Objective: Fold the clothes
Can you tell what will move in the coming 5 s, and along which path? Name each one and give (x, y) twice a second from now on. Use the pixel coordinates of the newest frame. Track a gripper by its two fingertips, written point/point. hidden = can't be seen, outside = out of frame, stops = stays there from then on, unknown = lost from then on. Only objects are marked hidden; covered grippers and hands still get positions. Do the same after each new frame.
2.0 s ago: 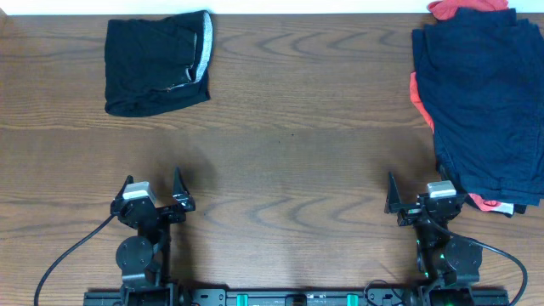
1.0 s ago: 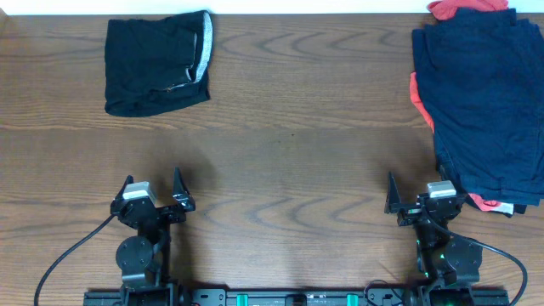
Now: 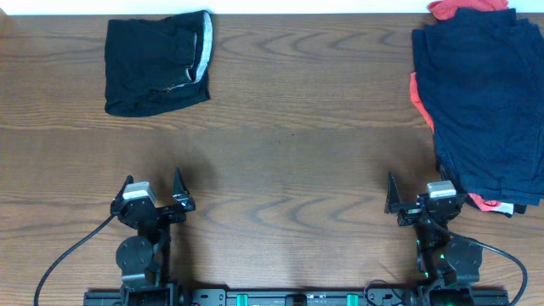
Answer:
robot's left gripper: (132, 177)/(177, 170) (132, 177)/(177, 170) (132, 177)/(177, 170) (132, 177)/(177, 170) (132, 177)/(177, 170) (132, 177)/(177, 170) (136, 172)/(180, 166) (143, 125)/(188, 121) (192, 86)/(234, 93) (219, 96)/(257, 105) (228, 98)/(265, 109)
robot's right gripper: (391, 174)/(439, 167) (391, 174)/(439, 167) (391, 174)/(439, 167) (391, 174)/(439, 167) (391, 174)/(439, 167) (392, 173)/(439, 166) (399, 165)/(449, 159) (403, 109)/(455, 105) (407, 73)/(452, 74) (451, 99)/(488, 111) (524, 116)/outside

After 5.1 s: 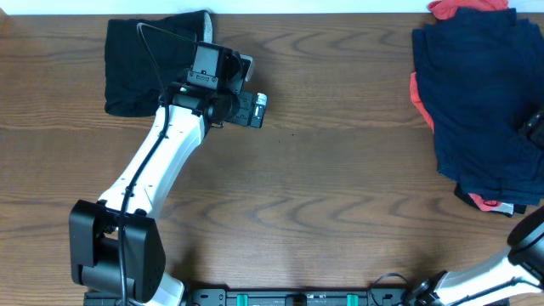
navy blue shorts: (483, 107) (483, 107) (483, 107) (482, 107) (476, 104) (400, 100) (340, 115) (318, 122) stops
robot's left gripper: (228, 98)/(265, 109) (228, 95)/(265, 106) (228, 95)/(266, 105) (230, 95)/(263, 105) (220, 77)/(258, 89) (187, 83)/(226, 89) (164, 88)/(203, 91) (166, 104)/(206, 108) (191, 160)/(228, 164) (212, 189)/(243, 191) (223, 199)/(245, 199)
robot's right gripper: (525, 121)/outside (533, 133)/outside (533, 137)/(536, 139) (520, 131)/(520, 131) (425, 74)/(425, 74) (312, 81)/(312, 81) (254, 119)/(263, 114) (306, 122)/(344, 114) (368, 151)/(412, 154) (375, 172)/(414, 179) (375, 171)/(413, 177)

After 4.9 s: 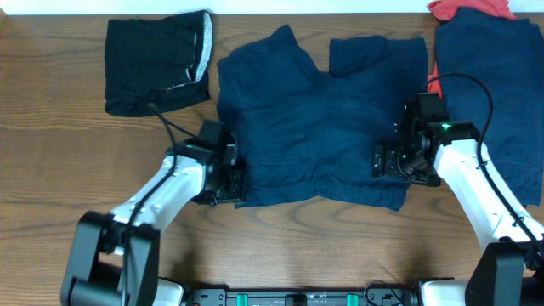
navy blue shorts: (318, 122) (317, 122) (319, 119) (319, 116) (314, 107) (306, 97) (307, 111) (316, 139) (313, 132) (310, 145) (312, 138)
robot's left gripper: (220, 196)/(244, 196) (236, 200)/(237, 200) (235, 192)/(236, 192) (235, 190)/(236, 190) (235, 190)/(236, 190) (227, 124)/(229, 124) (170, 96)/(172, 96) (166, 94)/(167, 94) (176, 88)/(177, 88) (155, 122)/(156, 123) (174, 109)/(175, 109)
robot's right gripper: (375, 171)/(413, 177) (382, 173)/(416, 179) (383, 202)/(414, 207) (385, 195)/(402, 198) (391, 190)/(391, 190) (403, 111)/(403, 111) (436, 72)/(436, 72) (468, 96)/(468, 96) (447, 77)/(447, 77) (469, 138)/(469, 138) (467, 112)/(467, 112)

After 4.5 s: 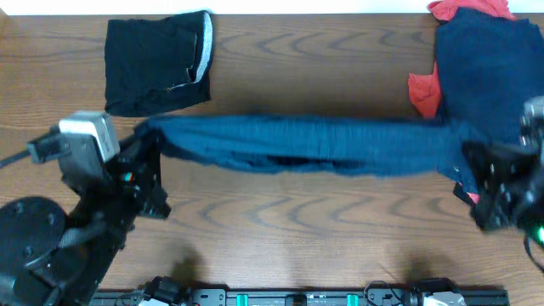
navy blue shorts: (310, 145) (312, 138) (314, 130) (313, 122) (311, 117) stops
robot's left gripper: (155, 122)/(156, 123) (174, 109)/(175, 109) (214, 59)/(215, 59) (231, 38)/(253, 34) (219, 50)/(258, 50) (192, 103)/(234, 106) (167, 128)/(209, 127) (153, 128)/(195, 123) stops
robot's right gripper: (469, 138)/(469, 138) (467, 112)/(467, 112) (414, 46)/(414, 46) (372, 39)/(377, 39) (349, 44)/(385, 44) (322, 94)/(359, 90) (296, 139)/(328, 132) (277, 190)/(302, 180) (295, 185)/(295, 185) (302, 167)/(302, 167) (294, 173)/(313, 164)

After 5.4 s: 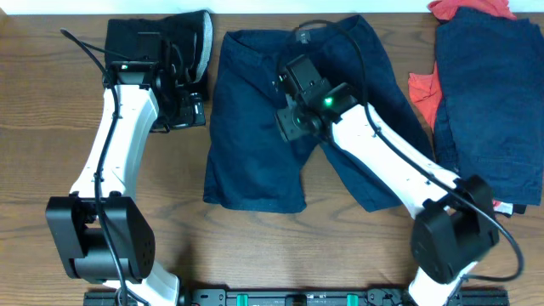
navy blue shorts: (313, 117) (313, 117) (323, 140) (328, 141) (330, 141) (330, 141) (321, 139) (293, 149) (270, 165) (262, 167) (260, 164)
robot's left gripper: (153, 125)/(196, 119) (154, 112)/(196, 108) (154, 98)/(196, 99) (170, 73)/(210, 83) (210, 77)/(242, 92) (238, 76)/(259, 88) (233, 81)/(234, 81) (206, 91)/(207, 91) (169, 138)/(170, 138) (159, 147)/(160, 147) (144, 147)/(174, 141)
robot's right gripper: (282, 125)/(306, 115) (285, 128)/(314, 118) (301, 165)/(336, 152) (316, 150)/(351, 138) (320, 114)/(361, 98) (321, 114)/(362, 98) (321, 113)/(362, 97) (321, 113)/(363, 100) (320, 143)/(355, 135) (318, 161)/(350, 156) (319, 152)/(352, 147)

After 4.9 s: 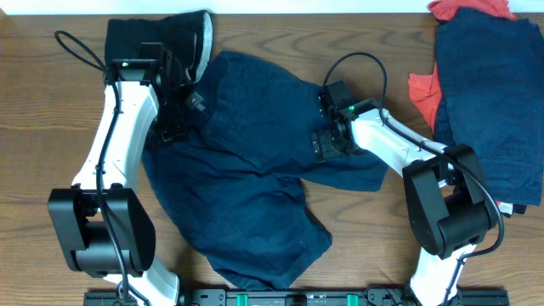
navy blue shorts: (258, 167) (269, 153) (298, 148) (298, 148) (296, 148) (291, 147) (286, 147) (278, 149) (269, 151) (261, 153) (261, 153)
robot's left gripper: (147, 147)/(172, 141) (141, 146)/(178, 138) (150, 136)/(186, 126) (201, 99)/(235, 106) (218, 130)/(245, 141) (237, 137)/(237, 138) (225, 124)/(226, 124) (187, 119)/(188, 119) (165, 126)/(185, 124) (164, 123)/(196, 117) (156, 109)/(192, 102)
robot's right gripper: (320, 155)/(352, 149) (328, 115)/(361, 114) (346, 83)/(379, 83) (343, 54)/(381, 50) (341, 59)/(378, 55) (341, 57)/(378, 52) (341, 57)/(378, 52) (341, 65)/(378, 61) (307, 112)/(344, 104) (281, 145)/(316, 133) (276, 164)/(309, 149)

